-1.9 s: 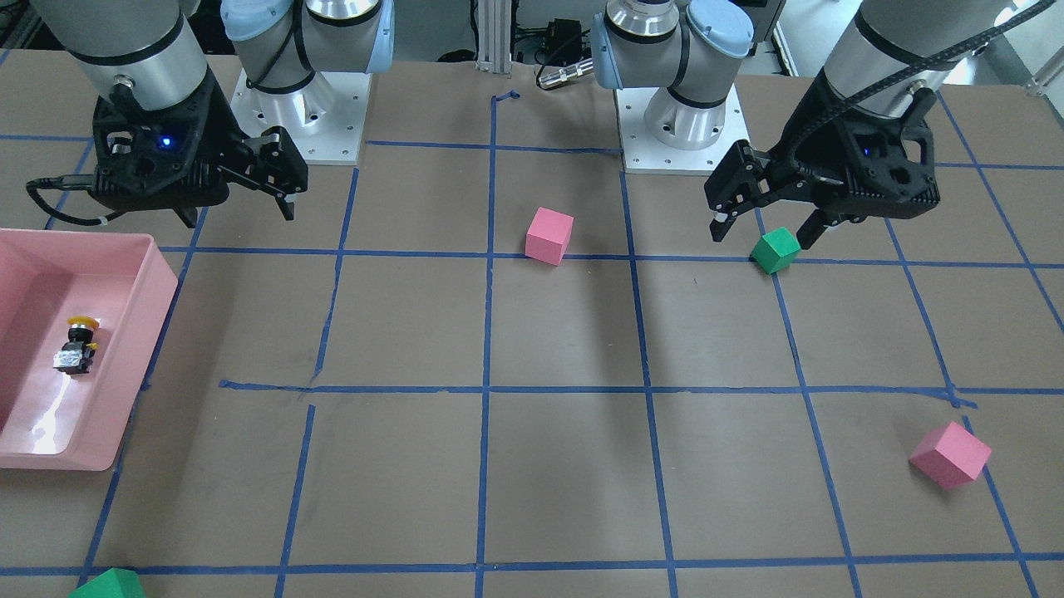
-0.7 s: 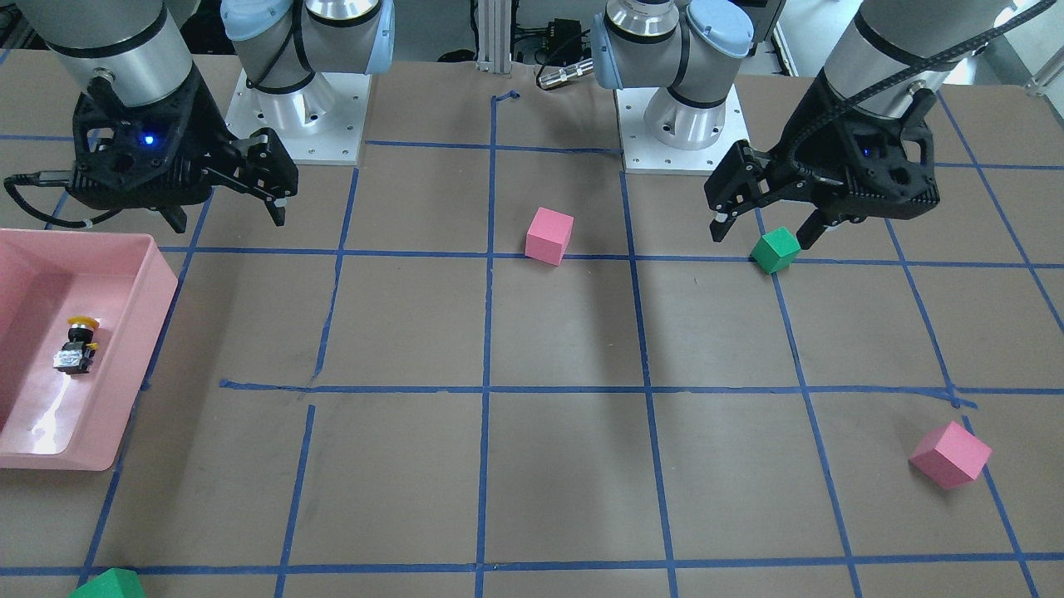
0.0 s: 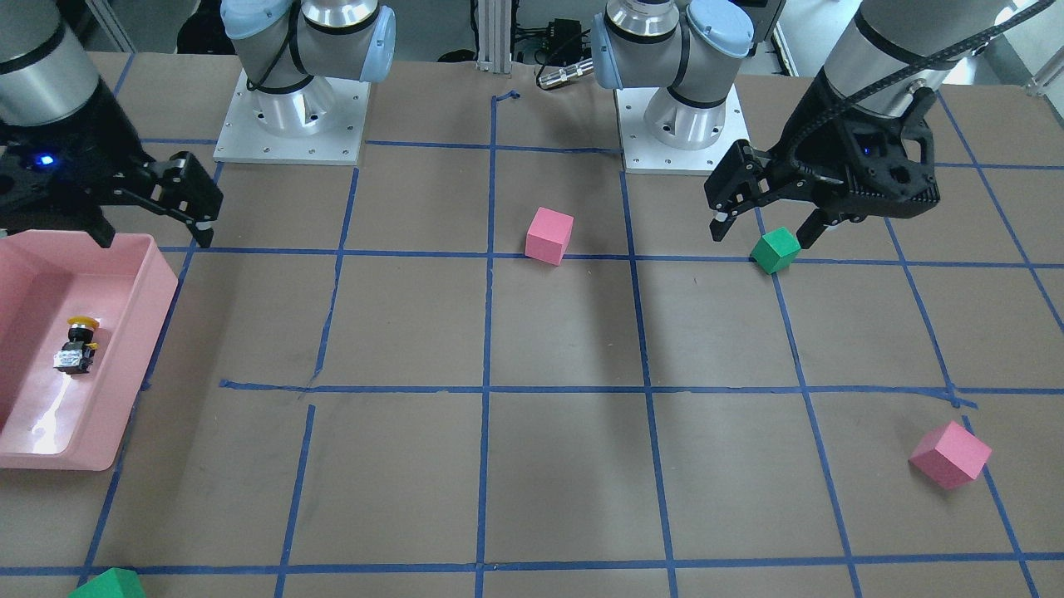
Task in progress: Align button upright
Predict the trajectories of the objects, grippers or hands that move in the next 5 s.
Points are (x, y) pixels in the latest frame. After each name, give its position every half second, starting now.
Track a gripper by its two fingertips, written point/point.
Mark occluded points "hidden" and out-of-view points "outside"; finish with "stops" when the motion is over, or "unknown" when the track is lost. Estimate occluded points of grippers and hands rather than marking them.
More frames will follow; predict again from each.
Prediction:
yellow-capped push button: (75, 346) (75, 346) (75, 346) (75, 346) (75, 346) (75, 346) (72, 346) (59, 346) (45, 347) (32, 347) (19, 343)
robot's right gripper: (200, 241)/(109, 240) (68, 277)/outside (37, 297)/outside (60, 301)/outside (76, 315)/(11, 309) (85, 326)/(23, 320) (95, 335)/(35, 329) (102, 342)/(45, 336) (91, 345)/(62, 342) (58, 337)/(28, 333) (15, 313)/outside

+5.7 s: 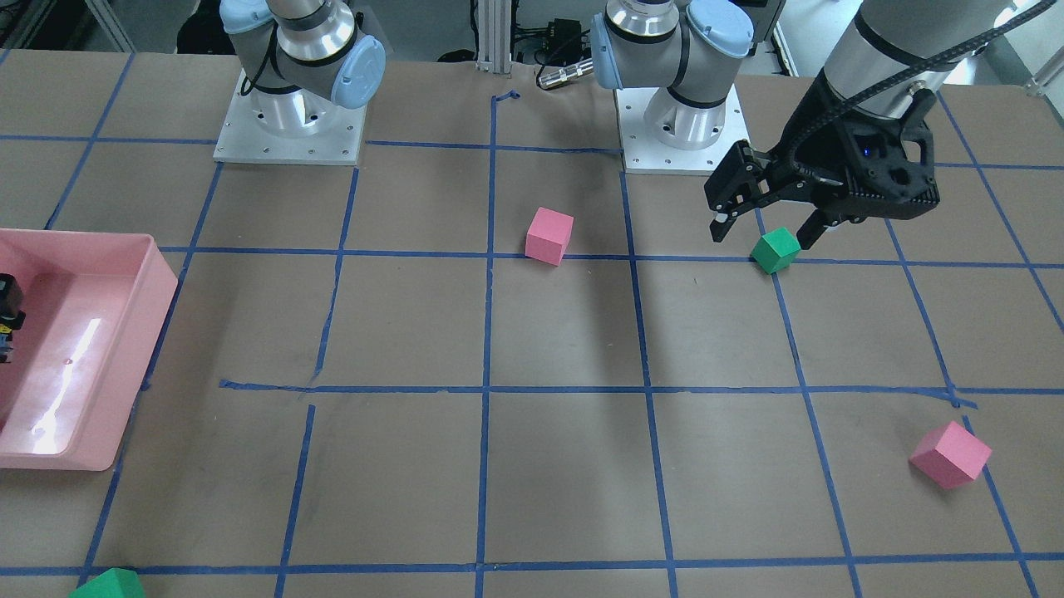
yellow-capped push button: (2, 337) (62, 376) (206, 410) (360, 443) (460, 462) (474, 458) (488, 454) (497, 449) stops
robot's left gripper: (796, 243)/(717, 237) (796, 242)/(717, 237) (796, 242)/(717, 237) (796, 242)/(717, 237) (796, 242)/(717, 237) (796, 242)/(717, 237) (797, 242)/(718, 237) (799, 241)/(719, 236) (795, 239)/(716, 234) (756, 242)/(682, 242) (676, 288)/(604, 286)
robot's right gripper: (20, 323)/outside (86, 362)/(50, 362) (214, 409)/(180, 413) (382, 434)/(352, 442) (488, 442)/(461, 449) (505, 442)/(478, 445) (509, 438)/(483, 441) (514, 432)/(478, 436) (525, 417)/(460, 421) (465, 371)/(391, 376) (322, 318)/(238, 319)

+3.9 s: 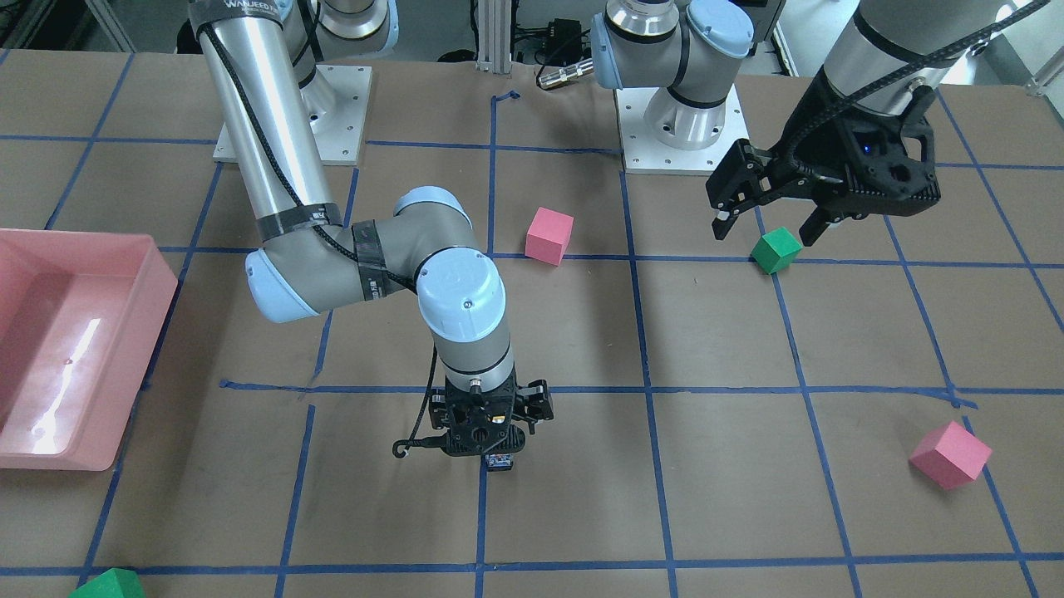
robot's left gripper: (799, 239)/(719, 234) (771, 238)/(696, 237) (694, 276)/(621, 275) (630, 312)/(561, 312) (578, 335)/(513, 338) (542, 365)/(481, 369) (518, 394)/(459, 398) (512, 409)/(455, 410) (521, 416)/(466, 419) (525, 423)/(476, 425) (516, 426)/(482, 428)
robot's right gripper: (527, 424)/(465, 428) (491, 378)/(419, 384) (349, 334)/(268, 338) (274, 276)/(184, 271) (286, 255)/(198, 251) (295, 252)/(207, 250) stops

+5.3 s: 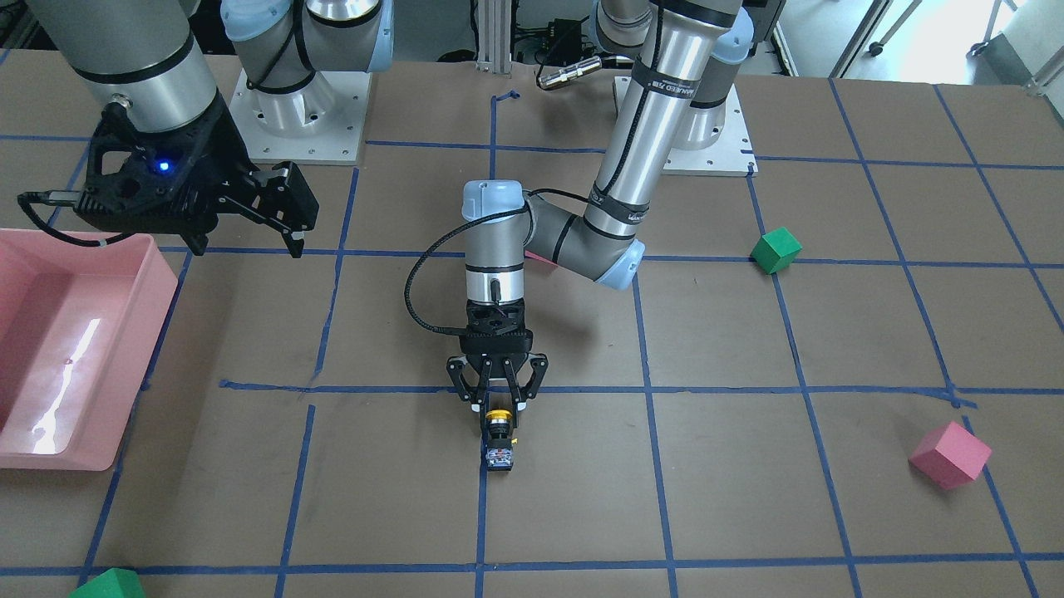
yellow-capped push button: (497, 442) (497, 434) (493, 408) (488, 379) (484, 355) (484, 361) (484, 366) stops
robot's left gripper: (513, 427)/(486, 428) (512, 421)/(483, 422) (517, 390)/(488, 391) (514, 339)/(485, 341) (488, 330)/(464, 342) (496, 346)/(475, 362) (490, 347)/(471, 365) (491, 351)/(472, 368) (500, 347)/(468, 374) (540, 334)/(490, 367) (632, 256)/(563, 261)

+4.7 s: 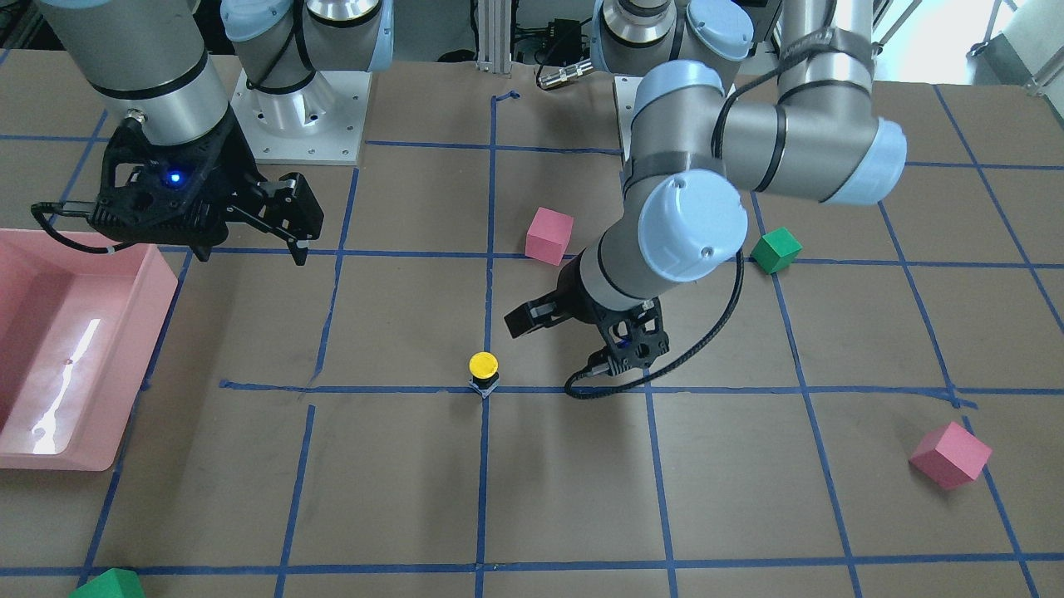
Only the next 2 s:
robot's left gripper: (576, 307)/(518, 331) (664, 226)/(589, 220) (756, 218)/(674, 212) (757, 236)/(672, 229) (750, 249)/(666, 242)

